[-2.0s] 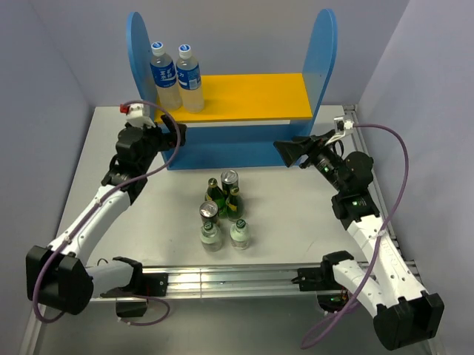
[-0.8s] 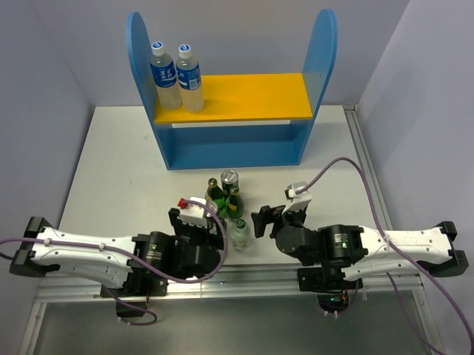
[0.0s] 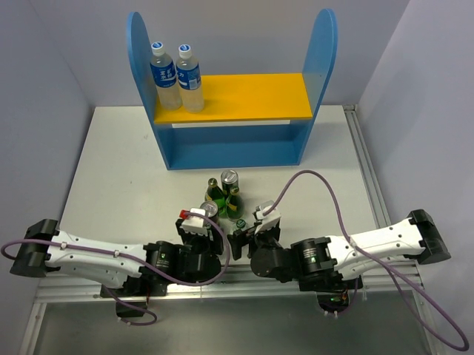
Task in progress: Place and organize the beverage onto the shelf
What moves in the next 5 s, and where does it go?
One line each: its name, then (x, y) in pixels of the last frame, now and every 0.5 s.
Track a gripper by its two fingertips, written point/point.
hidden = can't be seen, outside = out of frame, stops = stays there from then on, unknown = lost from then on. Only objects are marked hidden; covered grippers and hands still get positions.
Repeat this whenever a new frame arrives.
clear glass bottle: (240, 234) (240, 234) (240, 234) (247, 227) (261, 200) (284, 113) (290, 83) (293, 80) stops
black and yellow can: (210, 217) (210, 217) (210, 217) (210, 217) (210, 217) (210, 217) (210, 217) (210, 217) (211, 216) (214, 215) (218, 212)
robot's left gripper: (201, 225)/(222, 228) (204, 219)/(221, 222) (202, 220)/(218, 222) (204, 220)/(218, 222) (204, 219)/(218, 221) (202, 220)/(221, 223) (201, 220)/(222, 223) (198, 220)/(223, 224) (197, 219)/(223, 224) (206, 213)/(221, 216) (214, 214)/(221, 215)
robot's right gripper: (229, 235)/(254, 223) (229, 229)/(250, 221) (230, 224)/(244, 219) (245, 213)/(253, 210) (260, 182)/(269, 179) (290, 82)/(302, 82) (288, 57)/(298, 57) (285, 52)/(314, 57) (293, 72)/(325, 79) (302, 114)/(332, 121) (311, 134)/(339, 142)

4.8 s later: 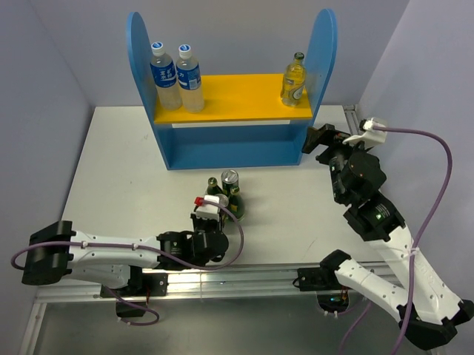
clear glass bottle: hidden hidden (234, 201) (247, 115) (254, 83) (260, 78) (264, 76) stops
robot's left gripper: (213, 211)/(220, 213) (217, 210)/(226, 211) (228, 182)/(237, 185) (247, 69)/(257, 71) (253, 60)/(261, 62) (262, 53)/(281, 60) (260, 52)/(286, 63) (227, 109)/(260, 122) (201, 205)/(229, 216) (199, 217)/(226, 225) (208, 210)/(225, 215)
robot's right gripper: (310, 127)/(339, 135) (309, 135)/(337, 143) (312, 135)/(339, 143) (313, 137)/(339, 145) (313, 140)/(340, 148) (310, 142)/(337, 149) (310, 143)/(336, 150) (307, 144)/(333, 150) (297, 146)/(323, 151) (293, 148)/(319, 153) (293, 148)/(320, 153)

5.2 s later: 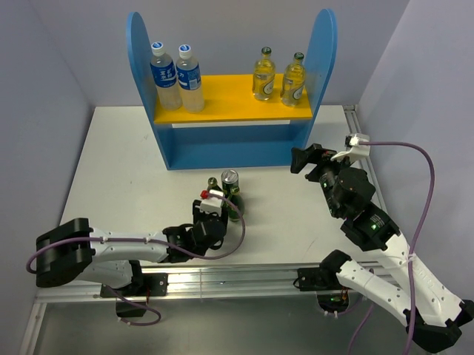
robot's left gripper: (209, 209)/(225, 213) (184, 197)/(201, 199) (166, 165)/(182, 163) (181, 137)/(196, 136) (183, 133)/(198, 131) (175, 151)/(190, 149) (176, 142)/(190, 140) (172, 140)/(194, 135) (171, 135)/(195, 131) (170, 140)/(195, 138) (161, 156)/(188, 154)
robot's right gripper: (293, 148)/(320, 153) (287, 150)/(313, 153) (269, 159)/(295, 158) (267, 164)/(293, 163) (267, 164)/(293, 163) (267, 166)/(292, 164) (267, 166)/(293, 164) (266, 166)/(292, 164) (267, 165)/(293, 164) (240, 191)/(265, 185) (224, 209)/(249, 201)

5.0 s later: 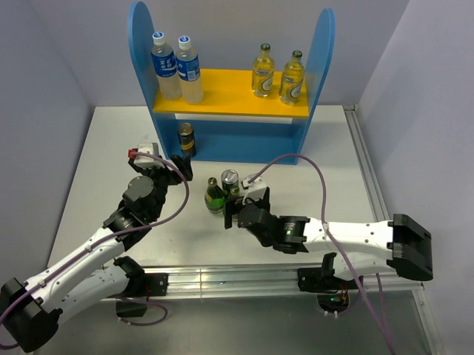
green glass bottle: (235, 205) (235, 204) (244, 199) (273, 176) (280, 150) hidden hidden hidden (283, 140) stops
robot's left gripper: (161, 156)/(188, 155) (165, 162)/(192, 161) (165, 163)/(191, 162) (165, 165)/(191, 164) (166, 165)/(192, 164) (169, 165)/(195, 165) (169, 165)/(196, 165) (170, 166)/(196, 166) (176, 167)/(201, 169) (196, 176)/(221, 183) (203, 179)/(220, 183)
robot's right gripper: (224, 209)/(249, 201) (230, 187)/(247, 184) (240, 183)/(249, 182) (275, 159)/(283, 160) (286, 131)/(294, 134) (285, 126)/(293, 129) (280, 118)/(302, 128) (279, 118)/(301, 128) (278, 124)/(303, 133) (295, 154)/(319, 162) (300, 162)/(324, 171)

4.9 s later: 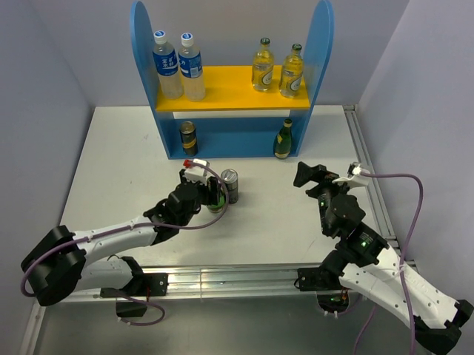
green glass bottle: (215, 197) (207, 195) (210, 161) (231, 144) (255, 138) (261, 137) stops
robot's left gripper: (202, 179)/(220, 184) (203, 178)/(211, 180) (207, 141)/(216, 143) (231, 128)/(239, 130) (258, 122)/(266, 125) (258, 118)/(277, 125) (251, 120)/(274, 127) (236, 117)/(262, 125) (211, 172)/(236, 182) (217, 187)/(240, 196) (230, 181)/(242, 185)

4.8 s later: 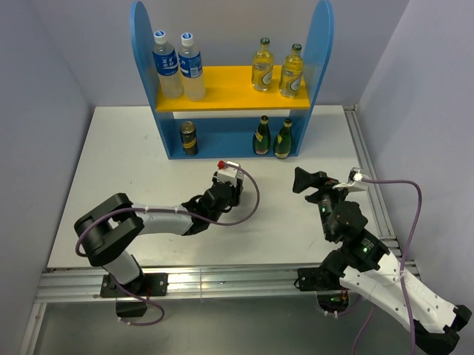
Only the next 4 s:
black and yellow can: (232, 186) (224, 172) (209, 143) (205, 138) stops
robot's left gripper: (231, 184)/(241, 187) (220, 168)/(234, 172) (204, 135)/(218, 135) (201, 138)/(215, 138) (196, 133)/(219, 132) (197, 130)/(221, 131) (189, 151)/(215, 153) (166, 154)/(194, 153) (164, 155)/(192, 154)
robot's right gripper: (297, 168)/(319, 175) (297, 168)/(319, 175) (295, 168)/(317, 174) (293, 167)/(316, 174) (293, 167)/(316, 174) (293, 168)/(316, 175) (286, 167)/(309, 173) (293, 151)/(318, 153) (293, 152)/(320, 154)

